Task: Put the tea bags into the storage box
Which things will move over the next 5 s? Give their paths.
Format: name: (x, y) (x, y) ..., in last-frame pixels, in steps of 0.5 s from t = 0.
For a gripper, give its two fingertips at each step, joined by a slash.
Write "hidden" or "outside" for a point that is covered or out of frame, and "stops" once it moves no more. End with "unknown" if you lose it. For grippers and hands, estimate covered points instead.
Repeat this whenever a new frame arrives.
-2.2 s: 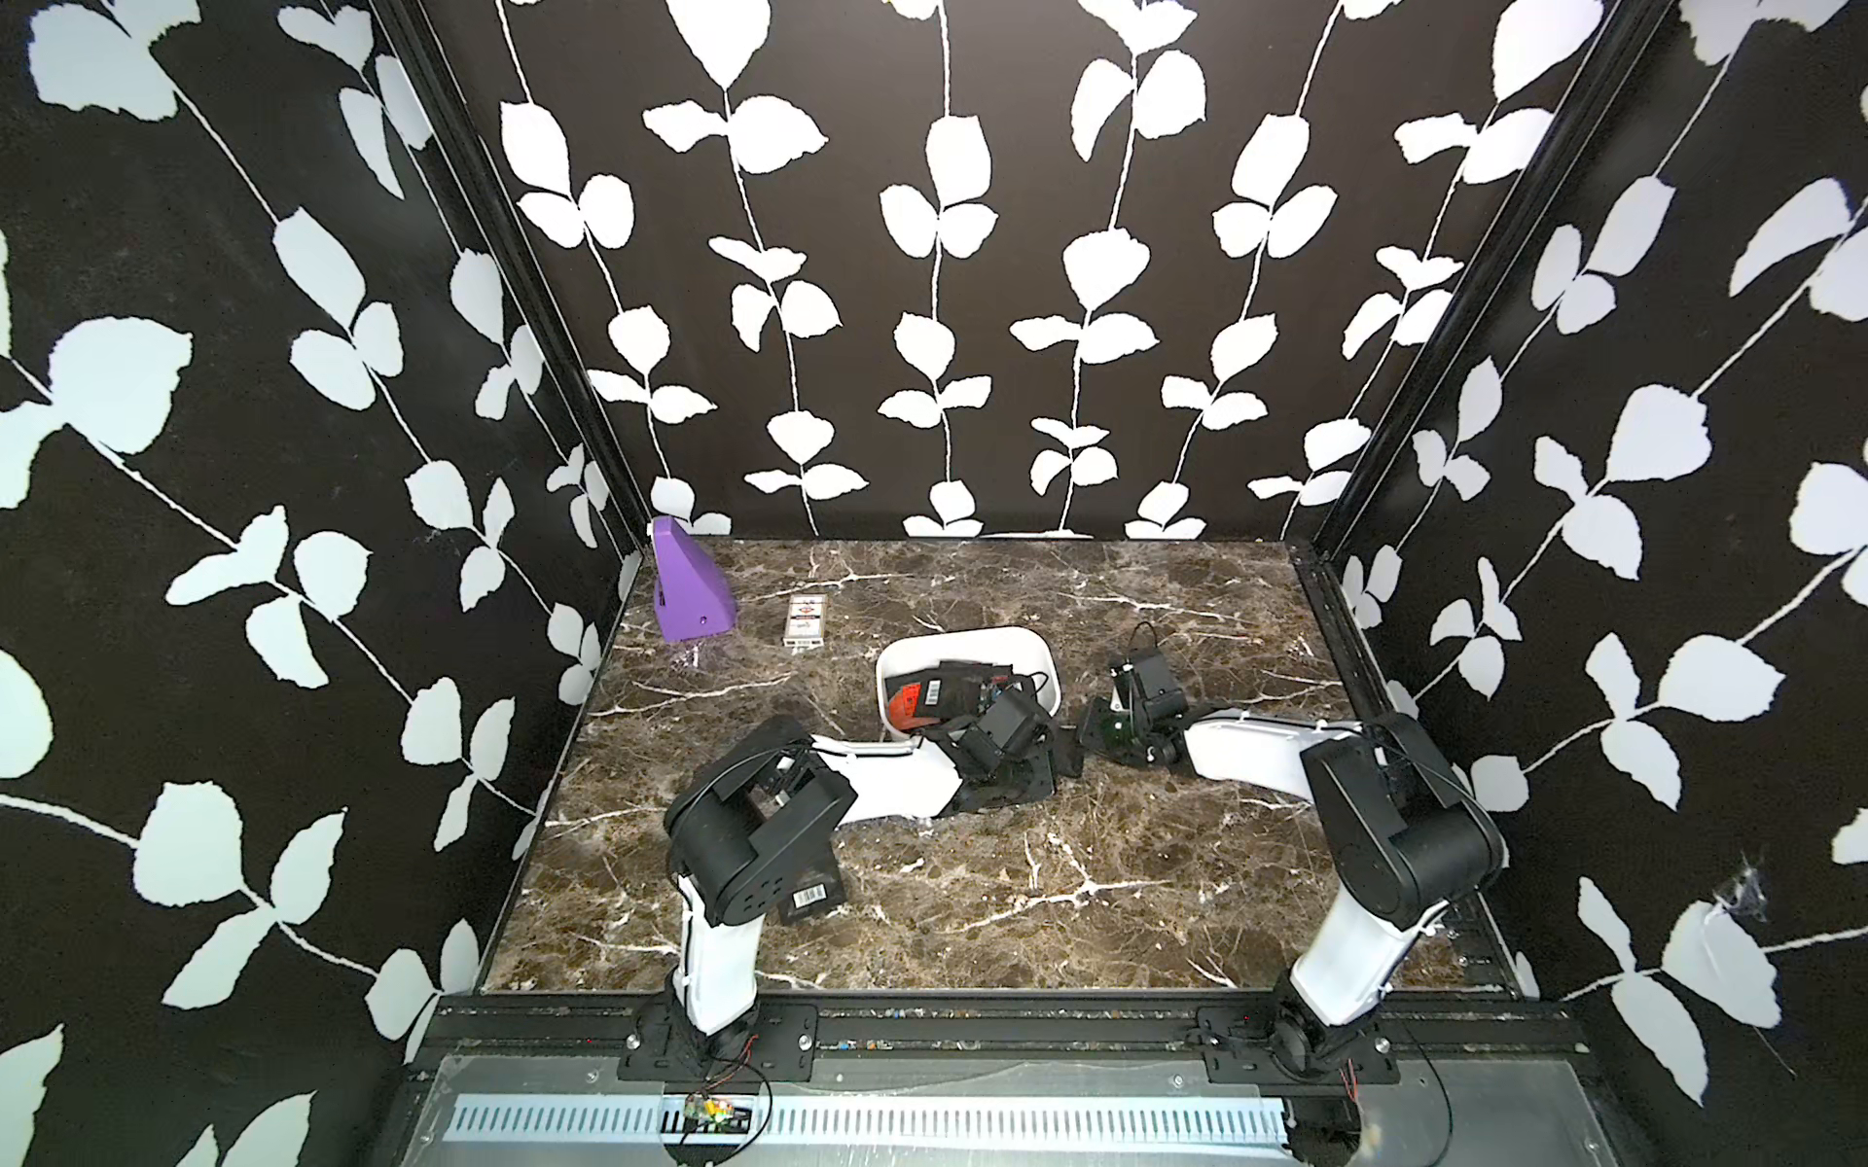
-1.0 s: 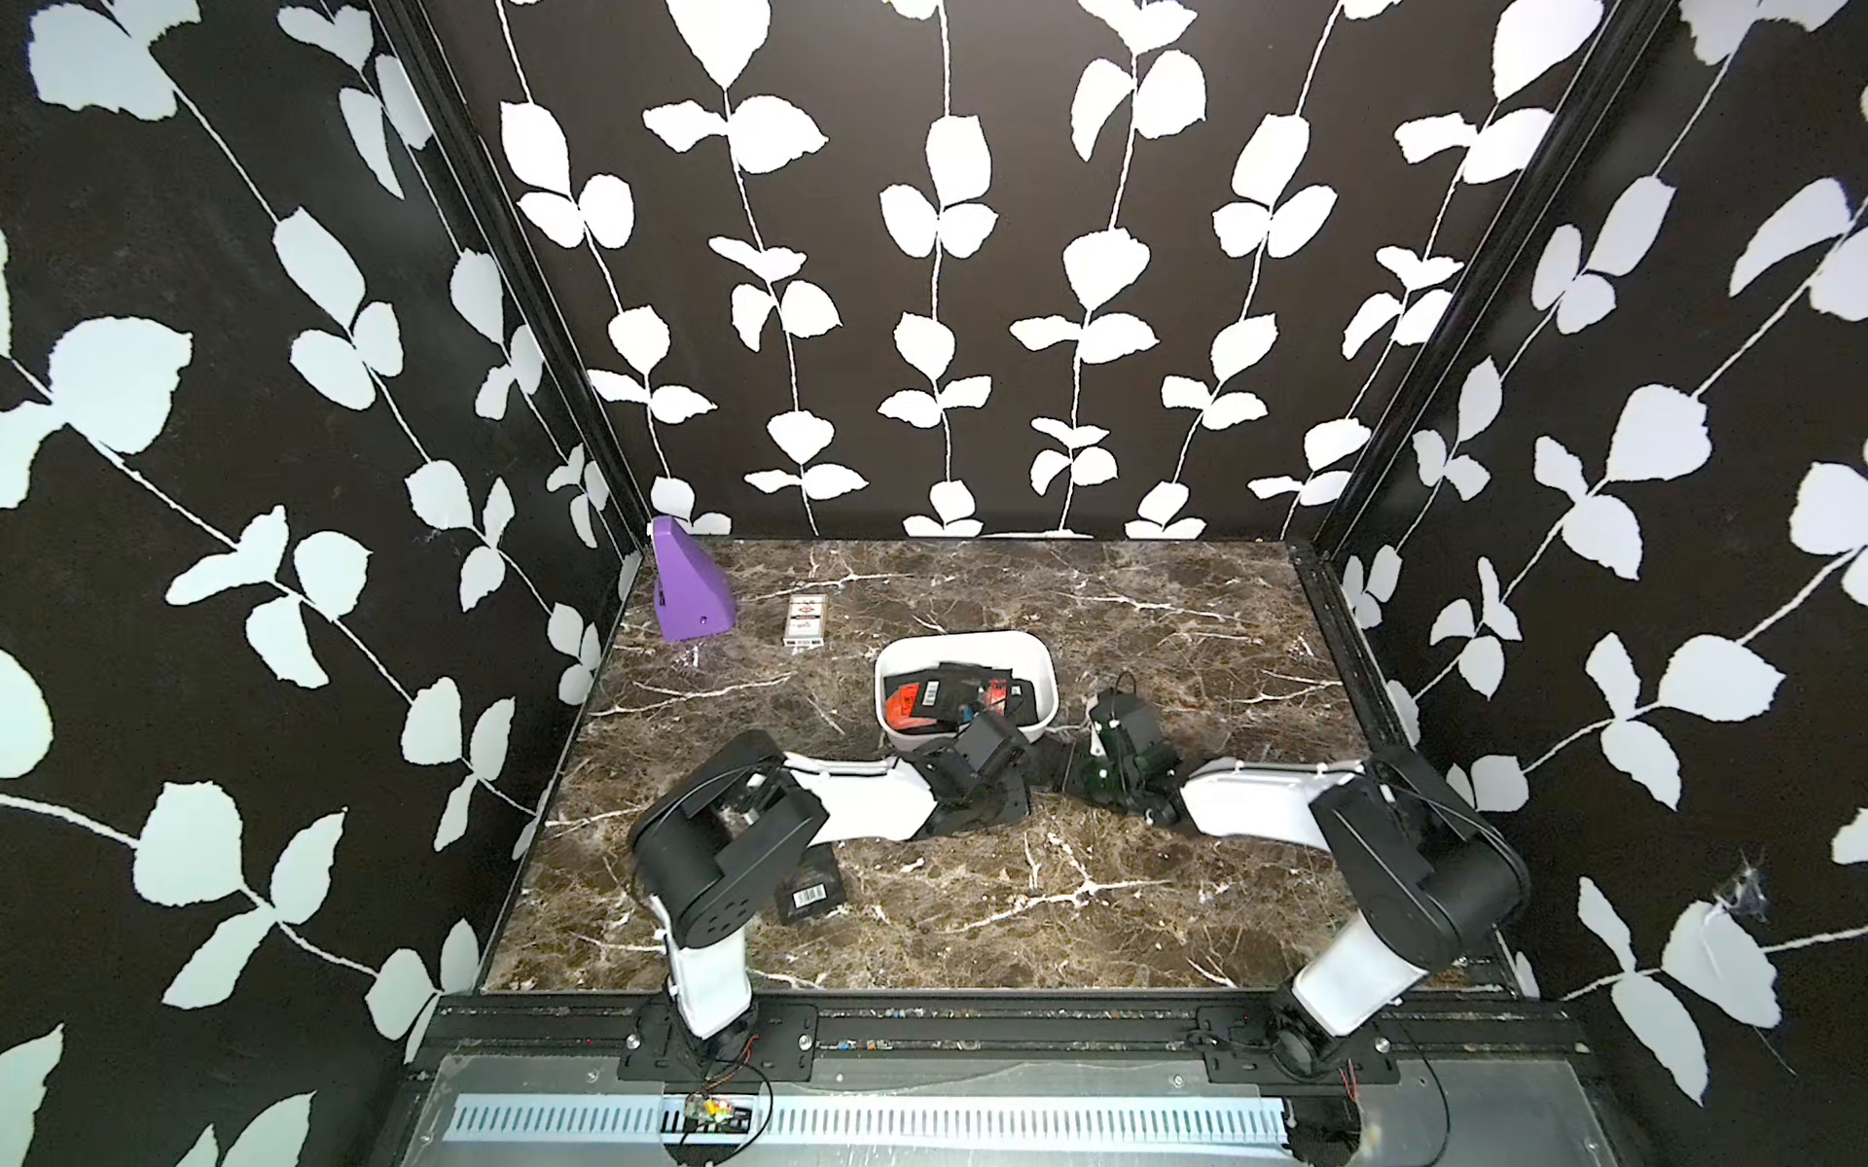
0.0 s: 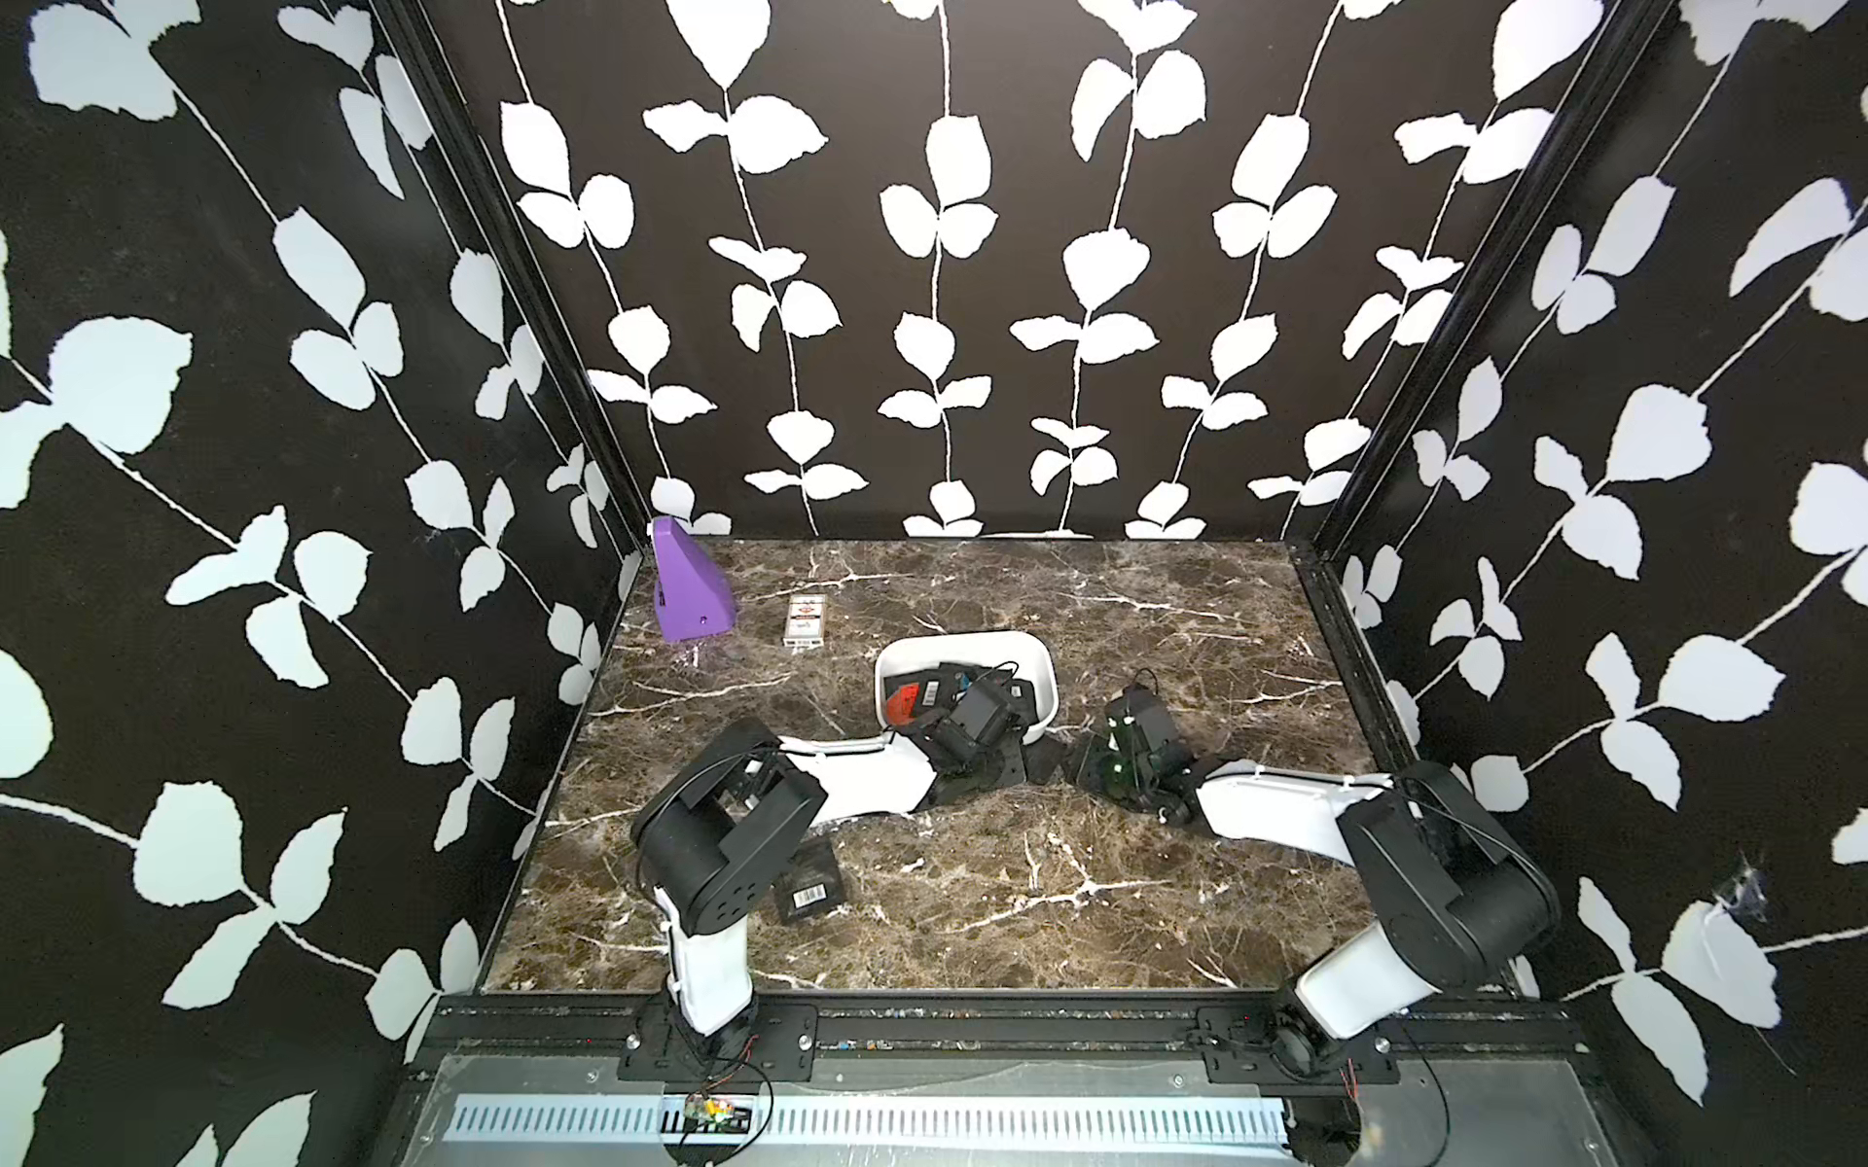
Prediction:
black tea bag: (1042, 759) (1048, 750) (1051, 749) (1054, 747) (1061, 747) (1083, 747) (1064, 714) (994, 691) (978, 703) stops
robot's left gripper: (1011, 759)/(1011, 759) (1021, 742)/(1021, 742) (1017, 755)/(1017, 755) (1018, 754)/(1018, 754) (1019, 755)/(1019, 755) (1022, 742)/(1026, 741) (888, 747)/(896, 745) (823, 782)/(829, 779) (776, 839)/(804, 827) (780, 874)/(801, 864) (809, 878)/(822, 871)
robot's right gripper: (1062, 759)/(1087, 772) (1051, 746)/(1077, 759) (1047, 740)/(1070, 752) (1048, 735)/(1059, 741) (1054, 740)/(1054, 740) (1102, 765)/(1102, 765) (1064, 688)/(1064, 688) (997, 665)/(1005, 667) (1032, 671)/(1065, 678) (985, 822)/(1021, 817) (927, 863)/(959, 858)

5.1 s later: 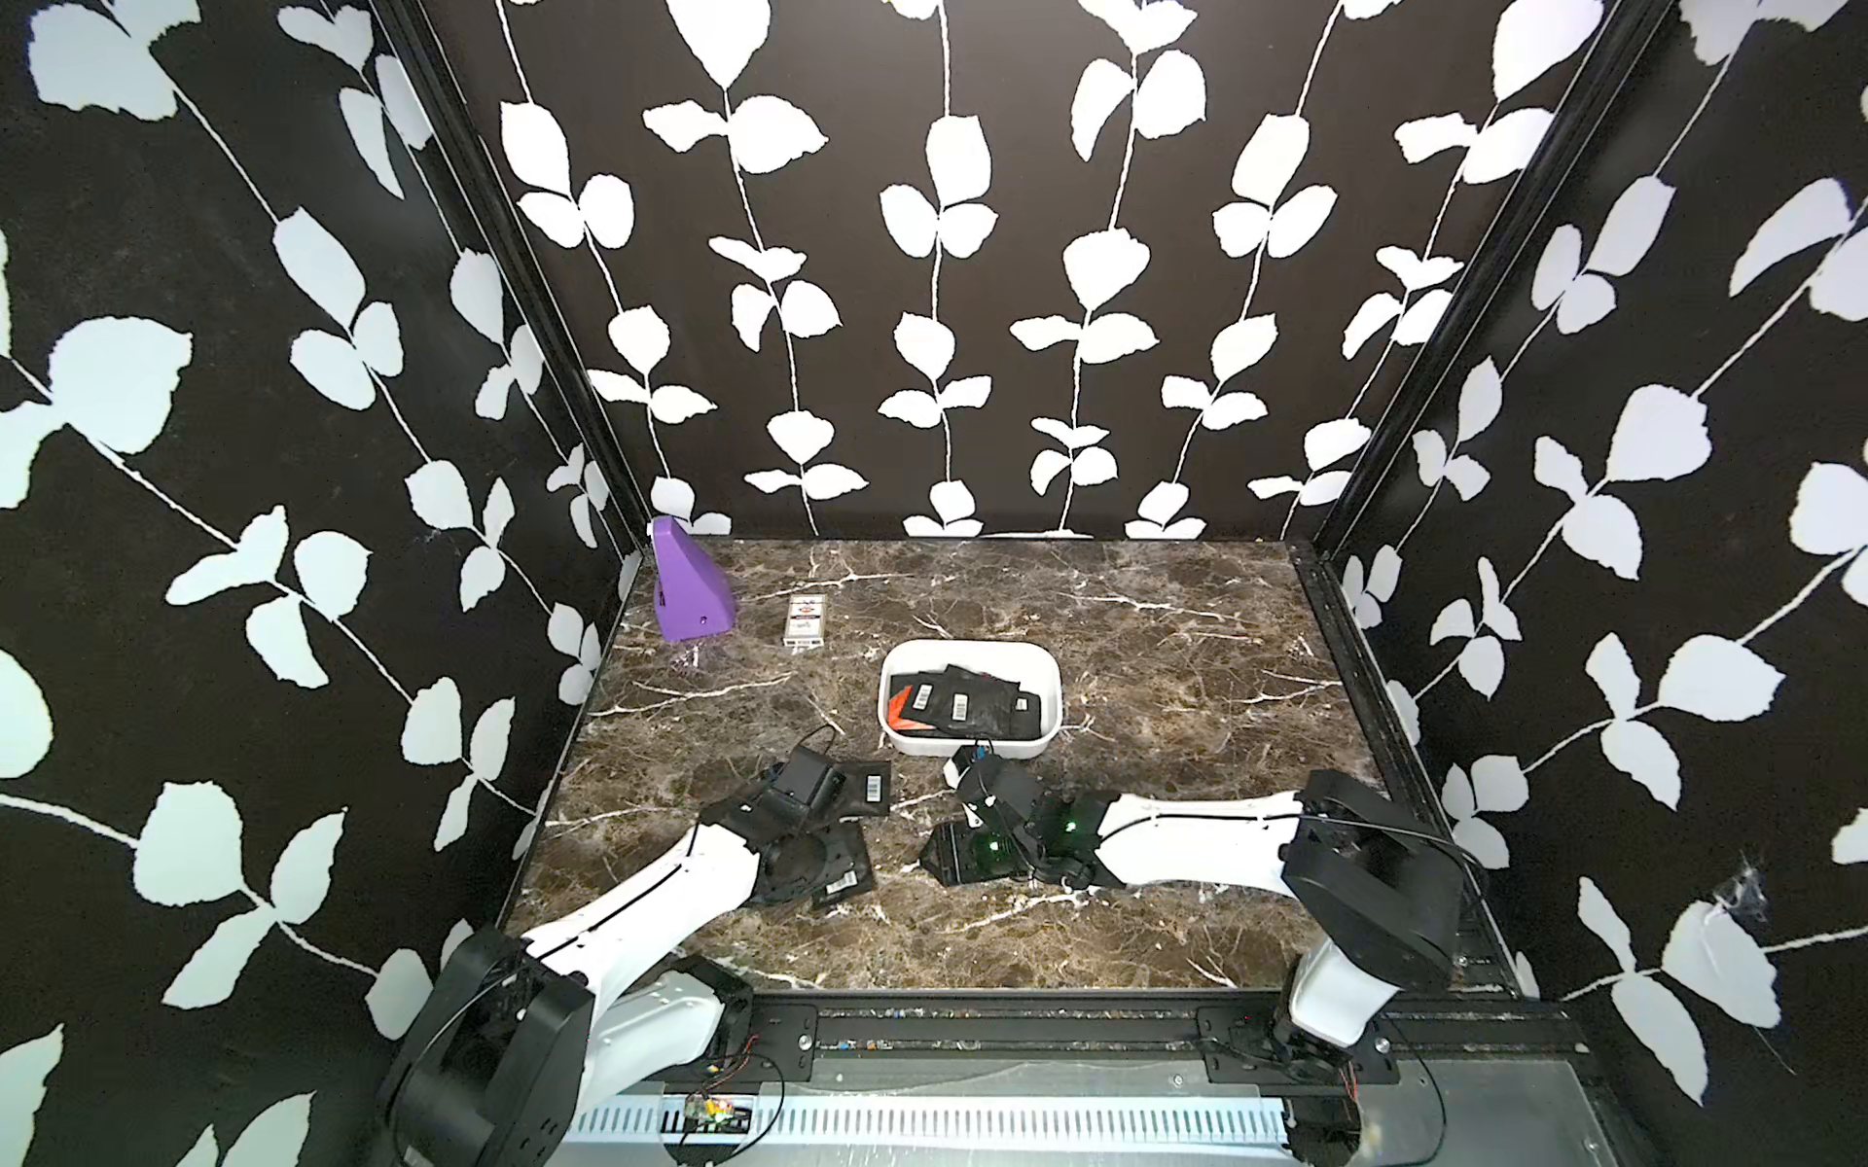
black tea bag: (835, 864) (868, 857) (873, 854) (886, 840) (937, 774) (981, 692) stops
black tea bag: (855, 788) (855, 788) (855, 788) (855, 788) (855, 788) (855, 788) (856, 788) (868, 804) (886, 826) (900, 840) (903, 841)
robot's left gripper: (822, 873)/(834, 867) (854, 866)/(864, 860) (859, 865)/(867, 861) (857, 866)/(866, 861) (824, 776)/(848, 767) (811, 769)/(841, 758) (832, 768)/(855, 763) (843, 793)/(865, 789) (878, 822)/(900, 819) stops
robot's right gripper: (921, 861)/(953, 857) (901, 847)/(927, 846) (898, 853)/(914, 853) (897, 856)/(897, 856) (947, 753)/(947, 753) (985, 690)/(986, 690) (981, 682)/(983, 682) (1029, 705)/(1057, 713) (992, 820)/(1021, 825) (939, 850)/(963, 858) (915, 843)/(933, 850)

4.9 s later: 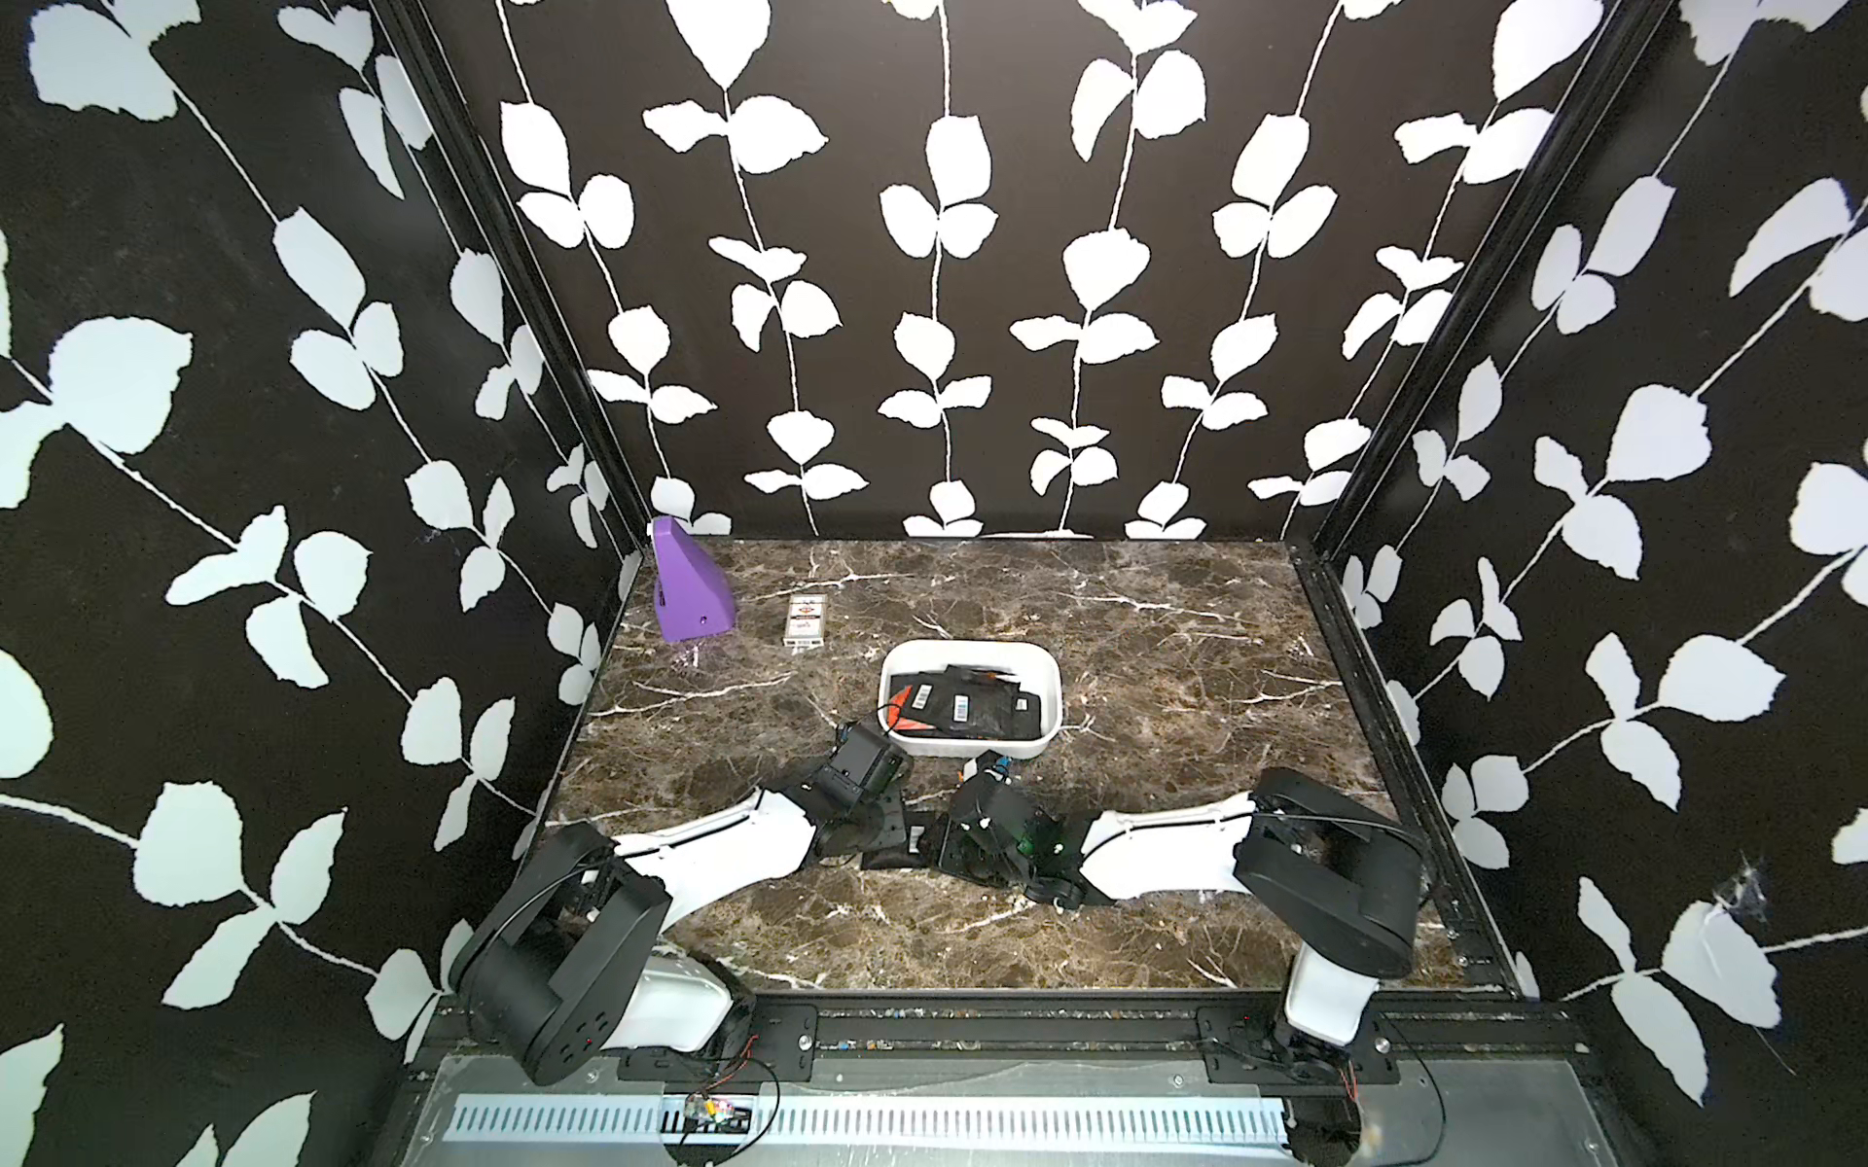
black tea bag: (902, 840) (907, 843) (958, 754) (966, 699) (952, 694) stops
robot's left gripper: (877, 826)/(899, 820) (875, 827)/(900, 821) (820, 773)/(891, 759) (781, 768)/(855, 751) (775, 776)/(849, 759) (750, 757)/(830, 744) (719, 712)/(795, 717) (714, 714)/(784, 720) (721, 693)/(790, 697) stops
robot's right gripper: (920, 843)/(939, 851) (922, 848)/(922, 848) (967, 757)/(967, 757) (944, 700)/(944, 700) (957, 688)/(962, 689) (1000, 658)/(1048, 663) (1163, 711)/(1246, 707) (1223, 712)/(1303, 717) (1210, 707)/(1284, 709) stops

